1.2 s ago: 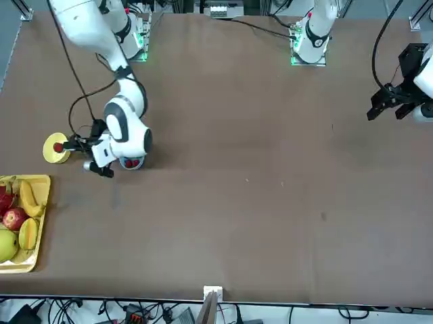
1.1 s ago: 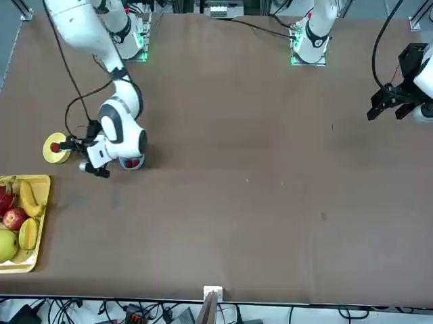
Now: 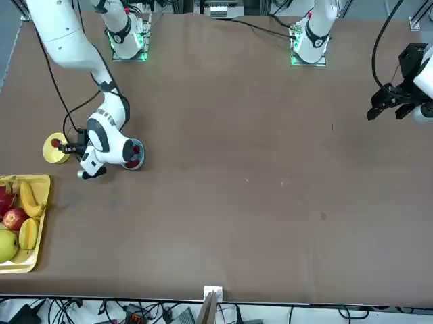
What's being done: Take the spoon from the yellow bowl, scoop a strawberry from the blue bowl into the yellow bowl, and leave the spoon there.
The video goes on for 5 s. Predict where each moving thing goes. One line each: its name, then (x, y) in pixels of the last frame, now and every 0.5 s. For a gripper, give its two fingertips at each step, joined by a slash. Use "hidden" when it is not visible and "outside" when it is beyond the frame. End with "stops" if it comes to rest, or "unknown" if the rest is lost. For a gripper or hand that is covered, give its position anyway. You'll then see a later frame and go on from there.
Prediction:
red strawberry: (55, 143) (55, 144) hidden (64, 144) (64, 144) (64, 144) (64, 144) (64, 144) hidden hidden (64, 144)
left gripper: (60, 145)/(59, 148) (60, 148)/(58, 151) (58, 151)/(55, 154) (60, 152)/(57, 155) (61, 154)/(57, 156) (63, 157)/(57, 158) (66, 160)/(55, 163) (69, 160)/(58, 162) (69, 150)/(63, 154) (68, 140)/(68, 146) (53, 134)/(52, 140)

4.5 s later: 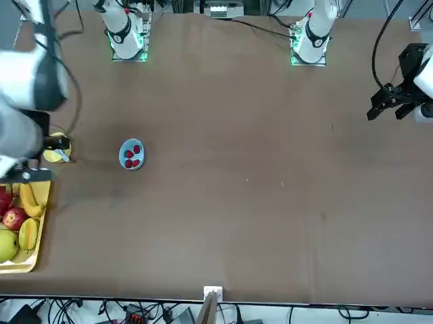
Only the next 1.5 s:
left gripper: (68, 140)/(68, 146) (53, 134)/(52, 140) (58, 127)/(55, 133) (63, 121)/(60, 128)

